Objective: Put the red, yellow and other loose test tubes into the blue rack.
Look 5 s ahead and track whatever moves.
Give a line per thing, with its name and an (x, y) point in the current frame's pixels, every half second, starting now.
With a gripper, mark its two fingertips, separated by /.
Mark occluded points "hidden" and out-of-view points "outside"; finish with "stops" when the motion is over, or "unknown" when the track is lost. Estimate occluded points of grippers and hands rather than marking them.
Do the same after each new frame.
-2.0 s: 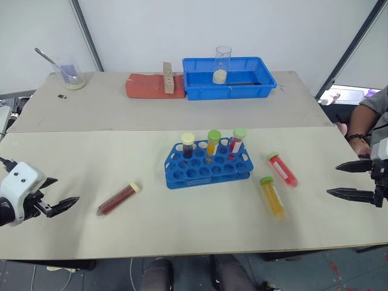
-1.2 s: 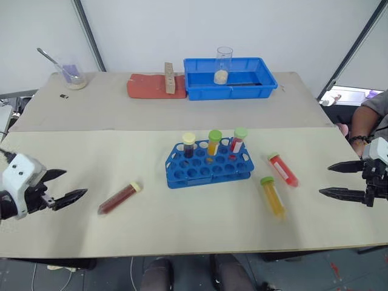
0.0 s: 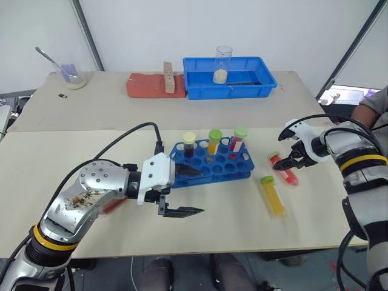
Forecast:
red test tube with green cap: (283, 169) (294, 159) (290, 147) (265, 149) (244, 150) (244, 151) (246, 157) (247, 161) stops
yellow test tube with green cap: (273, 198) (275, 198) (277, 199) (276, 199) (275, 198) (275, 198) (275, 198) (275, 198) (275, 198) (275, 198) (287, 202)
left gripper: (203, 173)/(205, 210) (199, 170)/(202, 205) (192, 165)/(197, 199) (193, 162)/(198, 195) (194, 159)/(200, 192) (196, 158)/(202, 190) (196, 160)/(202, 192) (195, 169)/(199, 203) (197, 182)/(197, 219) (205, 186)/(203, 224) (201, 186)/(201, 223)
right gripper: (278, 140)/(272, 168) (287, 146)/(281, 158) (285, 139)/(277, 145) (264, 139)/(254, 145) (246, 140)/(233, 145) (249, 142)/(236, 146) (258, 150)/(240, 156) (270, 160)/(250, 174) (275, 172)/(264, 190) (269, 164)/(263, 192) (279, 188)/(273, 196)

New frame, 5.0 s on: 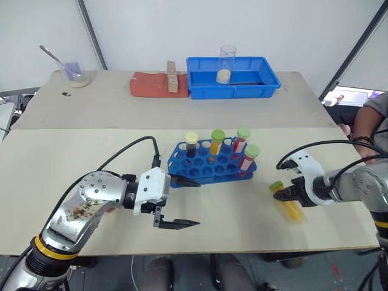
yellow test tube with green cap: (287, 202) (257, 181) (228, 160) (217, 153) (218, 159) (220, 164) (221, 164) stops
brown test tube with cream cap: (120, 198) (120, 198) (120, 198) (120, 198) (120, 198) (120, 198) (122, 196) (122, 196) (122, 195) (131, 185) (162, 150)
left gripper: (201, 186)/(201, 223) (193, 178)/(194, 213) (184, 170)/(188, 203) (181, 167)/(186, 199) (179, 166)/(185, 197) (164, 166)/(171, 195) (128, 172)/(135, 196) (122, 186)/(130, 208) (126, 183)/(133, 202) (135, 178)/(138, 189) (168, 144)/(171, 155)
right gripper: (279, 188)/(273, 196) (255, 168)/(245, 174) (231, 148)/(218, 152) (223, 142)/(208, 145) (224, 147)/(208, 152) (227, 156)/(208, 175) (211, 178)/(206, 213) (201, 185)/(200, 224) (199, 187)/(198, 227) (205, 186)/(204, 224) (232, 179)/(229, 214)

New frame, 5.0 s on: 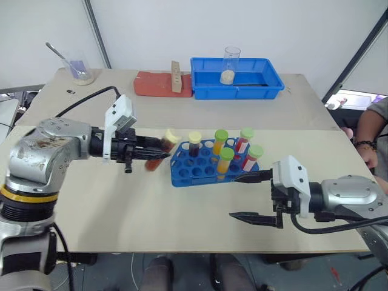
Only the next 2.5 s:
brown test tube with cream cap: (162, 150) (206, 159) (205, 156) (203, 157) (202, 158) (198, 162)
left gripper: (168, 144)/(171, 155) (210, 151)/(217, 161) (207, 149)/(214, 156) (205, 150)/(212, 158) (203, 151)/(211, 159) (198, 155)/(209, 164)
right gripper: (232, 179)/(229, 214) (251, 177)/(242, 209) (254, 180)/(246, 211) (255, 177)/(245, 208) (256, 175)/(244, 205) (257, 170)/(244, 198)

